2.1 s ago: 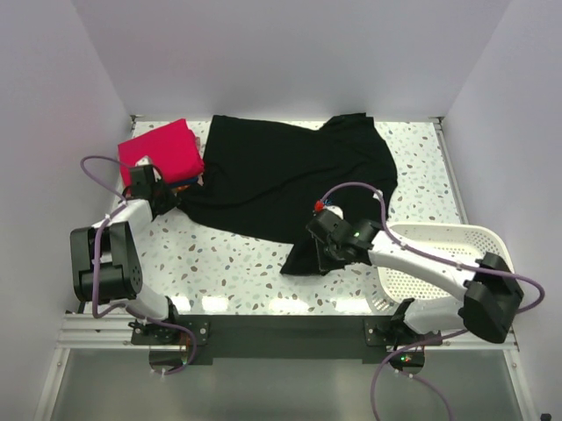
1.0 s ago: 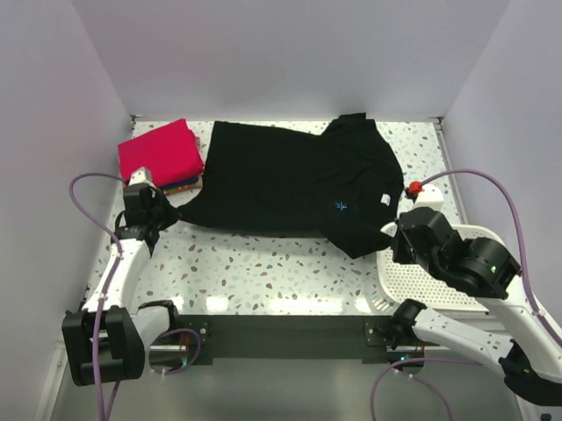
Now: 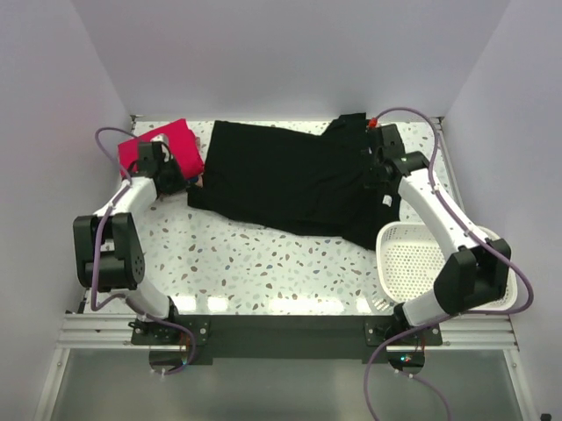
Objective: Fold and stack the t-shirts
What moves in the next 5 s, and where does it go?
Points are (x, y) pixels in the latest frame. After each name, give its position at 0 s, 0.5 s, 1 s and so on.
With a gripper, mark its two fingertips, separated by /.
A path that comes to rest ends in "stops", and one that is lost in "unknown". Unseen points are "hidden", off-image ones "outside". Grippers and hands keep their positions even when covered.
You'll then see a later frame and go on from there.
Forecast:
robot's left gripper: (188, 185)/(188, 185) (195, 176)/(195, 176) (194, 164)/(204, 161) (218, 171)/(242, 168) (227, 186)/(250, 183) (223, 189)/(247, 186) (217, 194)/(241, 191) (212, 202)/(237, 198) (215, 205)/(239, 201) (217, 202)/(241, 198) (217, 201)/(241, 197)
robot's right gripper: (373, 182)/(373, 182) (385, 175)/(385, 175) (386, 161)/(386, 161) (365, 162)/(388, 165) (336, 201)/(358, 201) (340, 213)/(363, 214) (353, 202)/(377, 204) (365, 194)/(390, 195) (379, 205)/(397, 207) (385, 216)/(387, 216) (400, 204)/(400, 204)

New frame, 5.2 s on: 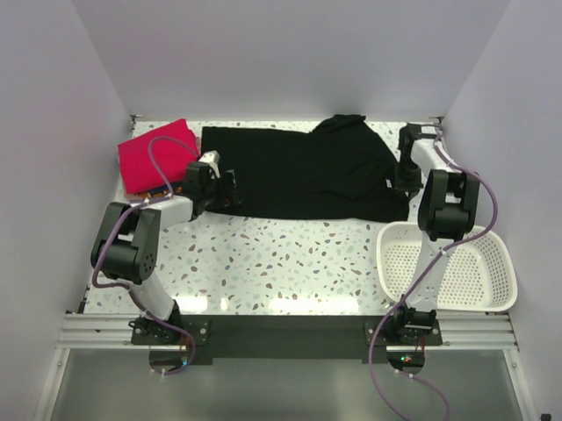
black t-shirt: (304, 172) (304, 172) (304, 172) (304, 172) (304, 172) (304, 172) (304, 172) (304, 172) (304, 172) (305, 173) (318, 184)
robot's left gripper: (218, 200)/(242, 197) (220, 202)/(245, 199) (233, 202)/(257, 201) (232, 203)/(257, 201) (233, 203)/(257, 201) (233, 202)/(257, 200) (233, 202)/(258, 200) (233, 202)/(258, 200) (233, 197)/(258, 195) (232, 204)/(257, 203) (252, 224)/(276, 226)
robot's right gripper: (404, 201)/(409, 201) (392, 184)/(403, 186) (350, 193)/(358, 194) (351, 200)/(357, 200) (346, 199)/(352, 200) (348, 195)/(348, 195) (345, 171)/(345, 171) (332, 161)/(343, 163) (331, 181)/(349, 184) (332, 195)/(351, 199) (358, 201)/(376, 210)

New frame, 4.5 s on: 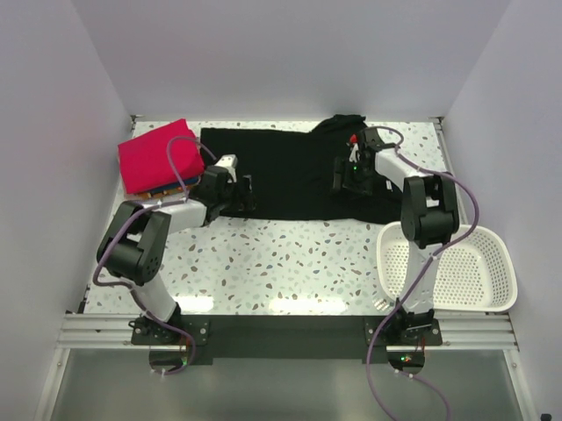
black t-shirt: (304, 173) (318, 183) (318, 189) stops
robot's left gripper: (232, 203)/(256, 202) (251, 222)/(275, 224) (245, 228)/(272, 230) (220, 148)/(246, 143) (206, 153)/(228, 146) (204, 164)/(225, 157) (203, 163)/(219, 157) (209, 159)/(214, 157) (215, 156)/(215, 156) (217, 159)/(217, 159) (219, 160)/(219, 160)
robot's right gripper: (332, 195)/(351, 199) (357, 200)/(375, 209) (364, 208)/(385, 217) (367, 166)/(388, 174) (357, 173)/(376, 181) (353, 173)/(372, 180) (351, 174)/(370, 181) (346, 177)/(365, 183) (346, 137)/(365, 143) (347, 139)/(364, 145) (351, 147)/(370, 152)

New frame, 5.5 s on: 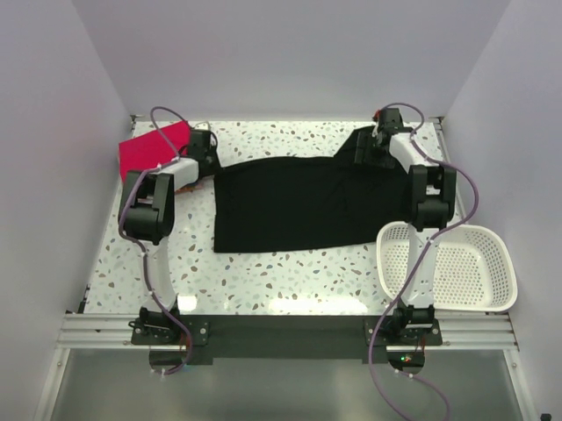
black t-shirt: (320, 197) (321, 199) (321, 199) (321, 199) (321, 199) (320, 196) (319, 196) (321, 201) (323, 210) (323, 215) (323, 216)
robot's left gripper: (217, 169)/(217, 169) (217, 171)/(217, 171) (217, 172)/(217, 172) (217, 172)/(217, 172) (217, 172)/(217, 172) (217, 154)/(217, 154) (215, 159)/(215, 159) (210, 171)/(210, 171) (208, 189)/(208, 189) (206, 198)/(206, 198) (205, 214)/(211, 213)
robot's right gripper: (357, 166)/(377, 170) (365, 145)/(385, 149) (372, 131)/(387, 137) (370, 130)/(384, 135) (376, 133)/(378, 134) (374, 129)/(374, 129) (384, 111)/(384, 111) (391, 140)/(391, 140) (401, 162)/(401, 162) (408, 173)/(408, 173) (413, 189)/(413, 189)

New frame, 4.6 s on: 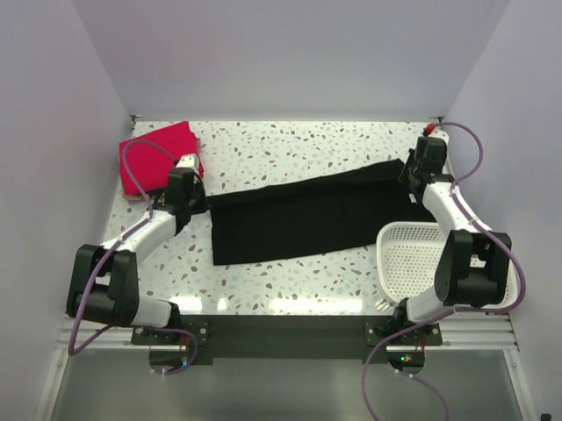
robot's left gripper: (206, 201)/(206, 201) (196, 218)/(213, 214) (203, 200)/(226, 195) (226, 200)/(247, 196) stops
robot's right gripper: (410, 175)/(410, 175) (414, 193)/(418, 194) (396, 170)/(405, 173) (362, 167)/(371, 169) (359, 173)/(368, 175) (366, 175)/(371, 175) (366, 176)/(372, 177) (368, 181)/(369, 181) (369, 190)/(369, 190) (374, 217)/(374, 217) (367, 221)/(375, 222)

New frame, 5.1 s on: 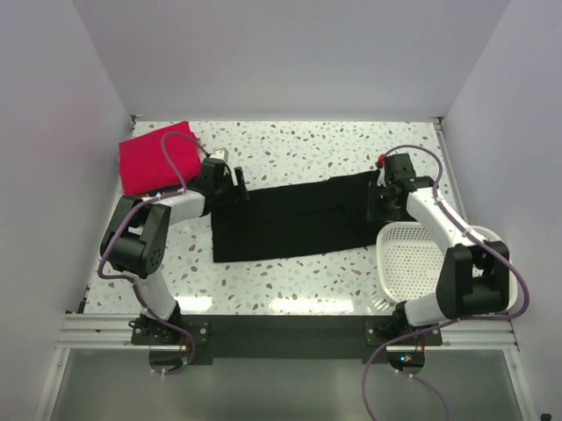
robot's left gripper: (227, 198)/(248, 194) (227, 196)/(248, 192) (227, 195)/(247, 191) (226, 195)/(247, 191) (223, 196)/(244, 191) (219, 190)/(243, 185) (234, 208)/(259, 208) (231, 220)/(255, 219) (234, 233)/(258, 233) (248, 254)/(272, 255) (245, 247)/(270, 248)
robot's right gripper: (367, 218)/(375, 219) (369, 179)/(381, 182) (393, 168)/(403, 172) (398, 171)/(399, 171) (407, 171)/(408, 171) (404, 160)/(416, 168) (379, 170)/(394, 176) (373, 189)/(388, 195) (366, 169)/(380, 175) (343, 154)/(358, 159) (344, 146)/(366, 153)

